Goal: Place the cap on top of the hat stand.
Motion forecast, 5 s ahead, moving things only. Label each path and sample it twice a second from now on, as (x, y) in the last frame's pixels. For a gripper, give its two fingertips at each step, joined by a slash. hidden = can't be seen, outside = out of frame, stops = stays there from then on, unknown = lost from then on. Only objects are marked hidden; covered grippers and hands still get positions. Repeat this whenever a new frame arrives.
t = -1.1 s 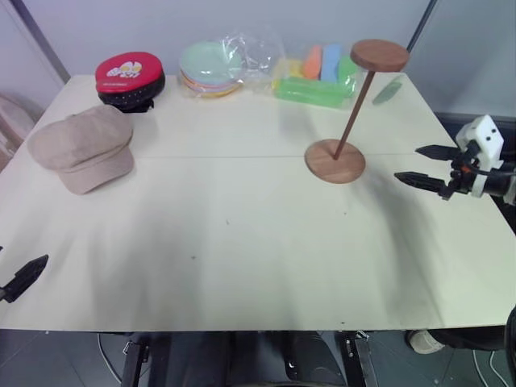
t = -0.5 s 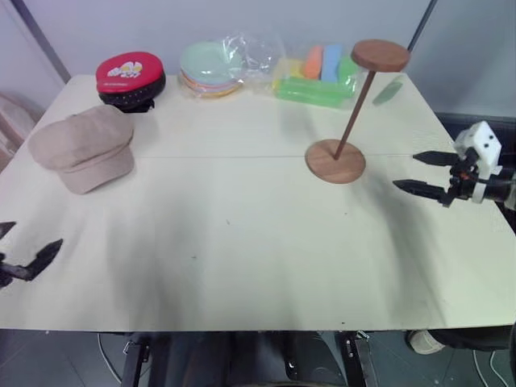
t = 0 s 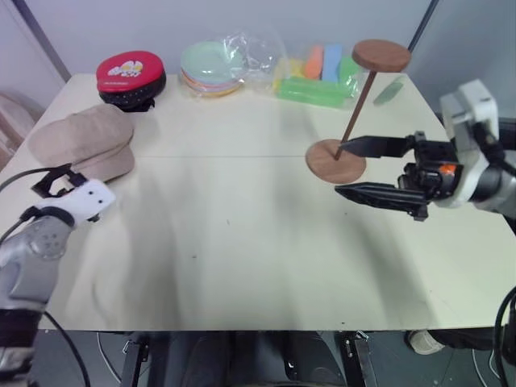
beige cap: (84, 148) (83, 144) (89, 139) (129, 47) hidden (390, 82) (384, 94) (372, 92) (372, 89) (374, 84) (367, 81)
left gripper: (71, 165)/(98, 192) (81, 153)/(103, 173) (98, 158)/(103, 164) (134, 71)/(138, 77) outside (344, 92)/(337, 106) (297, 95)/(303, 145) (231, 119)/(240, 151) (229, 112)/(238, 142) (222, 104)/(233, 134) (218, 98)/(231, 127)
right gripper: (339, 145)/(334, 189) (343, 124)/(336, 167) (345, 123)/(336, 166) (420, 100)/(397, 136) (473, 99)/(444, 131) (477, 110)/(445, 140) (409, 152)/(372, 190) (360, 128)/(329, 167) (355, 119)/(336, 148) (364, 113)/(355, 131) (367, 114)/(365, 128)

